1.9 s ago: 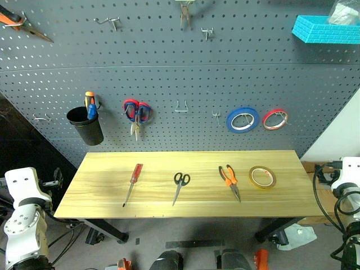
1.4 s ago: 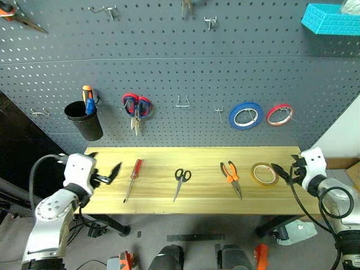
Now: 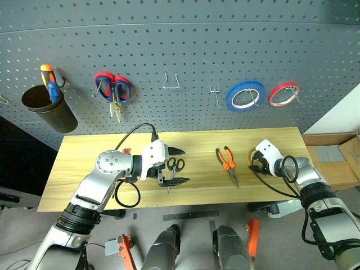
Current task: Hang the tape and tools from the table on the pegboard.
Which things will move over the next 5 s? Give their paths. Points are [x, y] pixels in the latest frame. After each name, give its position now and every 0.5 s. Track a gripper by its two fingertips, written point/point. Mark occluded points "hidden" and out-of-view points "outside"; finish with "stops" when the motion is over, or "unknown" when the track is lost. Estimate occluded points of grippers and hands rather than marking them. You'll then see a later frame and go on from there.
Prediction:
yellow tape roll: [264, 158] [265, 157] [232, 129] [220, 109] [209, 107] [207, 106] [205, 105] [202, 106] [199, 106] [203, 105] [205, 105]
orange-handled pliers: [228, 165] [228, 165] [226, 164] [223, 163] [222, 163] [220, 163] [219, 162] [217, 161] [216, 160] [210, 155] [182, 136]
black-handled scissors: [174, 172] [174, 172] [172, 172] [169, 172] [168, 173] stops
red-handled screwdriver: [121, 171] [120, 171] [118, 171] [115, 175] [113, 176] [113, 175] [111, 176] [111, 176] [110, 177] [110, 177] [112, 174]
left gripper: [186, 152]/[190, 179] [172, 151]/[179, 176] [163, 141]/[172, 164] [160, 131]/[171, 153] [157, 129]/[169, 151] [146, 137]/[158, 159] [148, 144]/[156, 168] [151, 146]/[158, 169] [152, 145]/[159, 168] [132, 135]/[147, 155] [116, 134]/[136, 150]
right gripper: [251, 163]/[260, 159] [256, 166]/[263, 163] [222, 147]/[226, 142] [210, 128]/[213, 122] [203, 128]/[209, 116] [207, 144]/[227, 136] [209, 156]/[231, 150] [212, 160]/[227, 156] [214, 162]/[222, 160] [207, 158]/[214, 156] [172, 139]/[180, 136]

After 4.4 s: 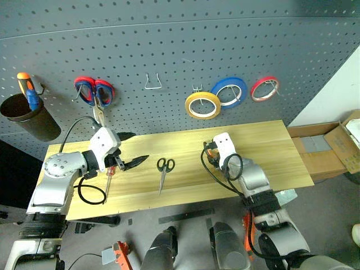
yellow tape roll: [202, 105] [205, 105] hidden [200, 102] [204, 97] [207, 96] [208, 95] [209, 95] [211, 94] stops
orange-handled pliers: [215, 157] [188, 147] [156, 89] [129, 37] [127, 28] [155, 55] [156, 56] [157, 56] [158, 55] stops
black-handled scissors: [164, 173] [166, 172] [166, 171] [165, 169] [165, 165] [166, 165] [167, 165] [167, 164] [168, 164] [166, 163] [164, 162]
red-handled screwdriver: [110, 177] [112, 174] [112, 173] [111, 170] [110, 166] [111, 165] [111, 164] stops
left gripper: [136, 134]/[150, 155] [118, 136]/[137, 152] [109, 125]/[132, 140] [103, 117]/[129, 130] [113, 114]/[138, 128] [114, 114]/[139, 128] [121, 130]/[147, 141] [128, 146]/[154, 154] [143, 168]/[167, 173] [149, 167]/[166, 170] [156, 165]/[164, 167]
right gripper: [214, 160]/[220, 159] [178, 151]/[187, 147] [145, 94]/[154, 90] [117, 42]/[127, 38] [111, 31]/[122, 28] [147, 66]/[155, 62] [167, 90]/[171, 98] [187, 114]/[186, 133] [204, 142]/[200, 171] [208, 142]/[206, 172] [213, 142]/[211, 173]

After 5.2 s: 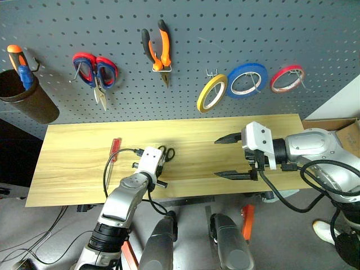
orange-handled pliers: [160, 53] [160, 53] [162, 52] [161, 52] [161, 52] [164, 52] [166, 52] [167, 52] [166, 52] [165, 52] [169, 51]
black-handled scissors: [164, 161] [148, 146] [124, 115] [102, 81] [85, 84] [75, 90] [83, 91] [92, 89] [93, 89] [94, 87] [99, 83]
left gripper: [158, 165]/[164, 165] [143, 152]/[148, 153] [119, 125]/[125, 126] [99, 95]/[107, 96] [83, 100]/[92, 101] [75, 105]/[83, 106] [83, 105]/[90, 106] [90, 102]/[97, 104] [90, 100]/[99, 102] [90, 126]/[115, 126] [94, 145]/[118, 148]
right gripper: [214, 142]/[214, 173] [210, 130]/[208, 162] [205, 110]/[200, 148] [201, 81]/[195, 124] [206, 83]/[200, 124] [207, 86]/[202, 125] [208, 87]/[203, 126] [208, 88]/[203, 127] [206, 86]/[200, 126] [205, 86]/[198, 125] [207, 98]/[193, 124]

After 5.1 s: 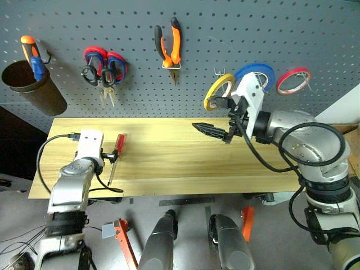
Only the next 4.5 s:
yellow tape roll: [219, 92] [211, 91] [211, 91] [212, 91] [212, 91] [211, 91] [209, 91] [208, 93] [209, 97] [210, 101]
orange-handled pliers: [170, 51] [159, 52] [159, 52] [160, 52] [161, 52] [158, 52] [157, 52] [157, 54] [162, 61] [166, 68]
black-handled scissors: [100, 82] [90, 86] [90, 84] [91, 80] [92, 80] [91, 78] [89, 78] [90, 79] [98, 84] [107, 89]
red-handled screwdriver: [116, 157] [111, 161] [98, 139] [81, 110] [51, 58] [20, 27] hidden [11, 65] [27, 73] [43, 80]
left gripper: [94, 147]/[118, 150] [102, 150]/[122, 150] [91, 131]/[107, 131] [75, 103]/[89, 104] [43, 48]/[58, 49] [11, 12]/[26, 12] outside [15, 42]/[24, 48] [59, 80]/[79, 85] [104, 118]/[134, 121]
right gripper: [207, 100]/[192, 124] [203, 105]/[189, 130] [199, 106]/[188, 136] [195, 105]/[189, 141] [193, 103]/[189, 141] [192, 96]/[189, 135] [190, 85]/[185, 126] [194, 88]/[188, 126] [207, 97]/[198, 131] [219, 107]/[207, 135]

